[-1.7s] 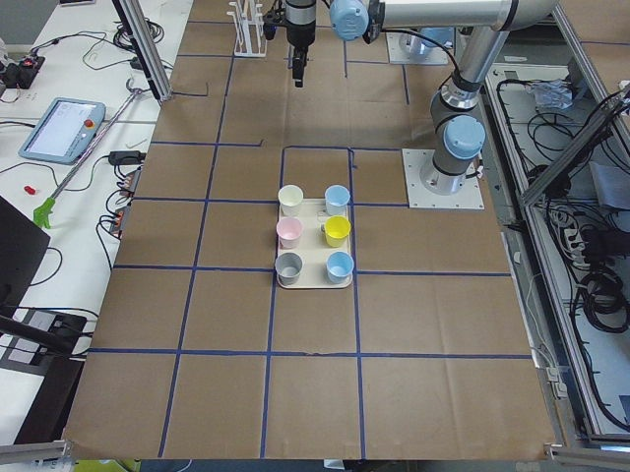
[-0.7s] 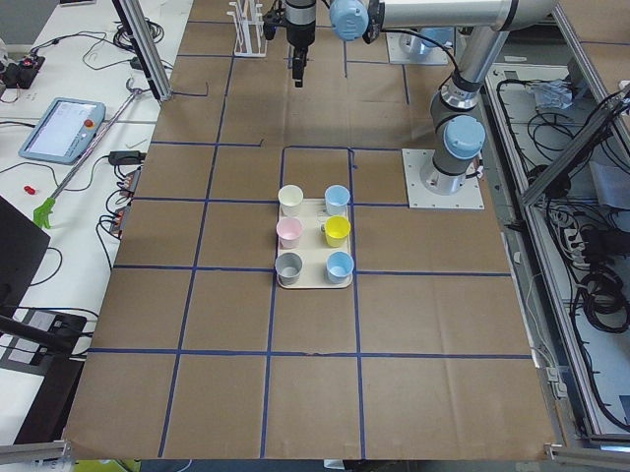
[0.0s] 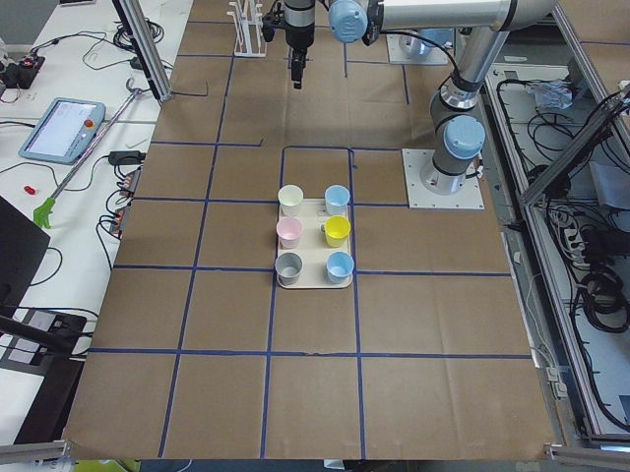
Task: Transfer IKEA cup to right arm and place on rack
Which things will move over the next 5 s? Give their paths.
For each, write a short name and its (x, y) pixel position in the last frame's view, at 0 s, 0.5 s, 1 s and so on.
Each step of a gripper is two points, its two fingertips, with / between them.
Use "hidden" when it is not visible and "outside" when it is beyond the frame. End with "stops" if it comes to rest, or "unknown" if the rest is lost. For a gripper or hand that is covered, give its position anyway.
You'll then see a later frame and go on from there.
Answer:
robot's left gripper: (299, 89)/(302, 69) (294, 109)/(297, 88) (292, 136)/(296, 113) (295, 154)/(298, 131) (291, 176)/(293, 153) (289, 195)/(290, 173) (293, 199)/(295, 177) (295, 200)/(297, 178) (296, 197)/(297, 187) (296, 193)/(296, 192) (287, 181)/(287, 180)
robot's right gripper: outside outside outside outside outside (295, 3)/outside (285, 6)/(297, 7) (282, 6)/(296, 18) (288, 0)/(302, 20) outside/(305, 19) outside/(305, 18)

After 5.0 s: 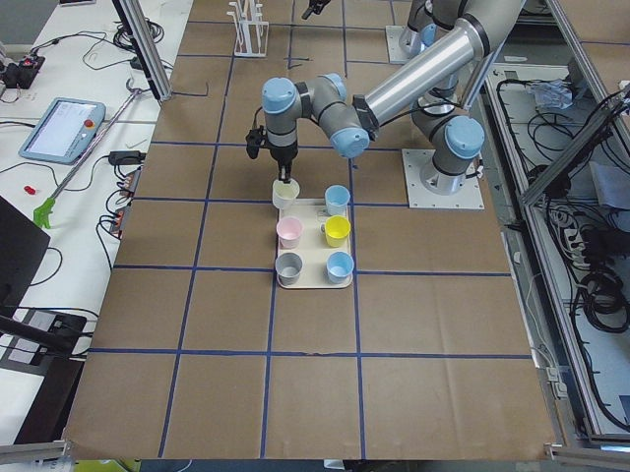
cream white cup: (285, 194) (267, 167) (249, 139) (233, 111) (229, 73) (248, 59) (266, 45) (272, 41) (277, 38) stops
robot's left gripper: (287, 181)/(287, 180) (284, 156)/(284, 155) (272, 143)/(272, 142) (239, 99)/(239, 98) (240, 66)/(241, 66) (260, 54)/(261, 53) (279, 44)/(280, 43) (289, 37)/(290, 37) stops
robot's right gripper: outside/(305, 18) outside/(304, 18) outside/(304, 17) outside/(299, 15) outside/(297, 22) outside/(292, 20) outside/(291, 20) (279, 1)/(291, 22) (281, 7)/(293, 27) (282, 11)/(295, 31) (276, 18)/(290, 38)

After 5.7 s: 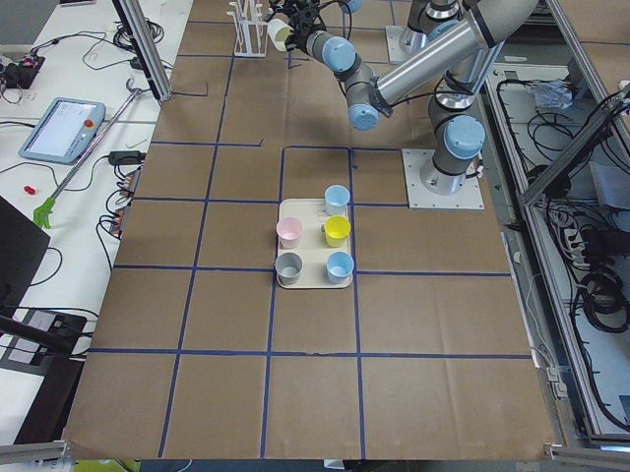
cream white cup: (281, 34) (281, 34) (282, 34) (282, 33) (282, 33) (276, 26) (267, 16) (262, 11) hidden hidden hidden
robot's left gripper: (293, 33)/(294, 33) (293, 32)/(294, 32) (294, 32)/(294, 32) (293, 31)/(294, 31) (289, 31)/(296, 28) (282, 36)/(305, 24) (272, 48)/(294, 34) (267, 75)/(283, 57) (267, 91)/(278, 70) (274, 88)/(280, 66) (282, 80)/(285, 60)
robot's right gripper: (268, 23)/(282, 42) (267, 25)/(282, 43) (267, 27)/(281, 43) (268, 29)/(278, 42) (268, 29)/(278, 42) (267, 29)/(278, 41) (257, 17)/(266, 30) outside/(250, 2) outside outside outside

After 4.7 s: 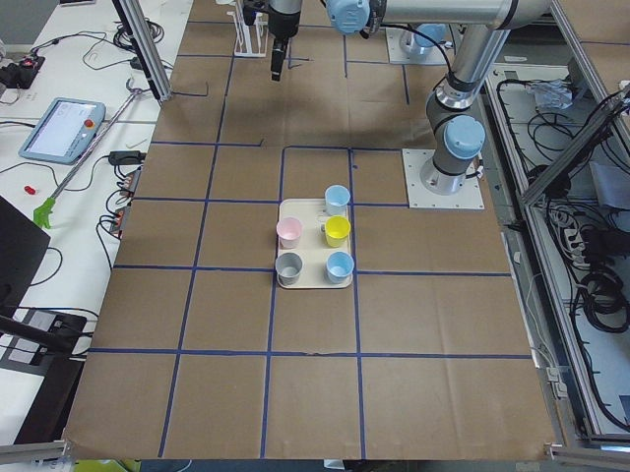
cream white cup: hidden hidden (228, 7) (229, 11) (230, 16) (231, 21) stops
robot's left gripper: (276, 82)/(281, 61) (289, 83)/(291, 63) (305, 102)/(307, 83) (321, 139)/(323, 117) (334, 167)/(334, 144) (335, 182)/(335, 160) (339, 192)/(339, 170) (340, 198)/(339, 176) (340, 198)/(339, 179) (338, 193)/(338, 188) (335, 189)/(335, 189)
robot's right gripper: outside outside (215, 2)/outside (218, 5)/outside (219, 7)/outside (217, 4)/outside outside outside outside outside outside/(265, 3)

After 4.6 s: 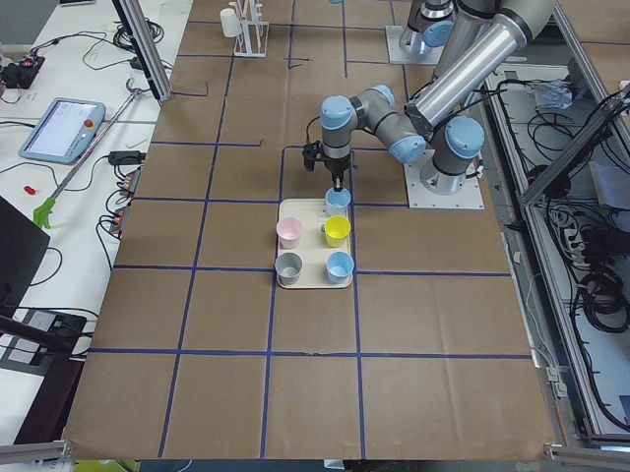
light blue cup: (337, 203) (332, 200) (310, 180) (285, 158) (260, 136) (240, 90) (230, 57) (241, 52) (251, 45) (262, 38) (270, 32)
robot's left gripper: (338, 192)/(338, 188) (334, 188)/(334, 188) (320, 170)/(321, 169) (299, 150)/(299, 150) (265, 124)/(265, 123) (242, 75)/(242, 74) (239, 47)/(240, 46) (255, 48)/(256, 48) (267, 43)/(268, 43) (281, 34)/(282, 34) (284, 32)/(285, 32)
robot's right gripper: outside outside/(266, 5) outside/(271, 12) outside/(271, 12) outside/(271, 13) outside/(271, 13) outside/(271, 12) outside/(271, 12) outside/(271, 13) outside/(273, 18) outside/(277, 24)

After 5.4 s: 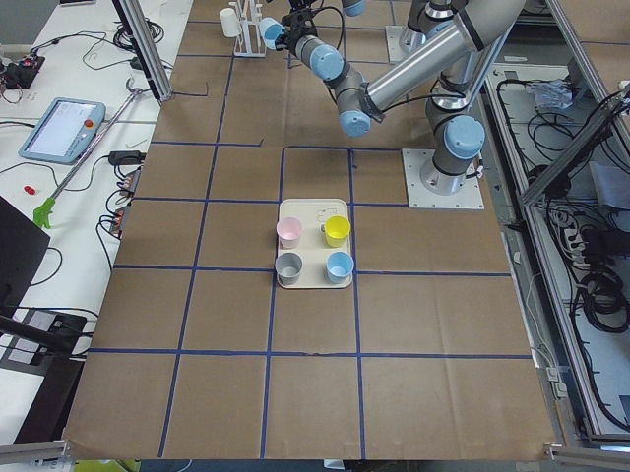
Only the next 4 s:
robot's left gripper: (285, 32)/(286, 32) (286, 31)/(286, 31) (286, 30)/(287, 30) (286, 30)/(287, 30) (286, 30)/(287, 29) (286, 30)/(287, 30) (286, 29)/(286, 29) (278, 33)/(295, 26) (271, 40)/(295, 28)
robot's right gripper: (269, 3)/(280, 26) (272, 12)/(285, 34) (268, 11)/(281, 33) (266, 14)/(280, 36) (264, 19)/(278, 40) (264, 21)/(277, 41) (264, 24)/(275, 40) (265, 23)/(275, 39) (260, 19)/(270, 36)

